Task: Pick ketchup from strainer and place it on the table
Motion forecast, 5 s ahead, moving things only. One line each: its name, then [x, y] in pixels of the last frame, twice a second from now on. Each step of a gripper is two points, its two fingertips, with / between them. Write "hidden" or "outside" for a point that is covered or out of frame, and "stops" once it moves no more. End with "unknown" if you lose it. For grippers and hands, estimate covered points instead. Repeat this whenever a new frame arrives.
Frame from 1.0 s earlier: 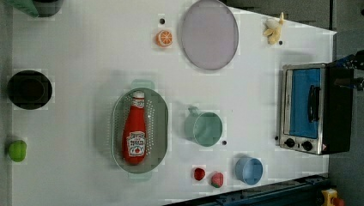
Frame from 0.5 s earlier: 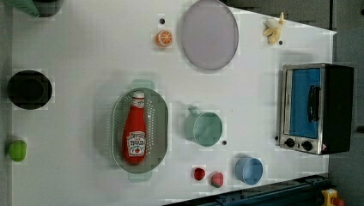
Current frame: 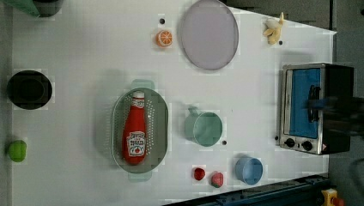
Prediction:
red ketchup bottle: [135, 131] [135, 131] [135, 131] [135, 131] [136, 134] [138, 133] [149, 132] [180, 118] [236, 88] [252, 92] [259, 102]
robot gripper: [305, 104]/[312, 118] [199, 127]/[200, 134] [147, 141]/[149, 150] [135, 134]/[136, 139] [125, 138]/[125, 143] [126, 138]/[126, 143] [136, 137]/[136, 142] [167, 125]/[167, 131] [224, 93]/[228, 102] [241, 94]/[246, 103] [250, 102]/[255, 110]

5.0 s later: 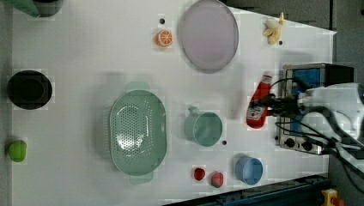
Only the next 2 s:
red ketchup bottle: [259, 102] [244, 105] [237, 106] stops
robot gripper: [251, 103]/[256, 111] [240, 102]/[247, 113] [249, 98]/[265, 111] [304, 82]/[320, 100] [348, 68]/[358, 92]

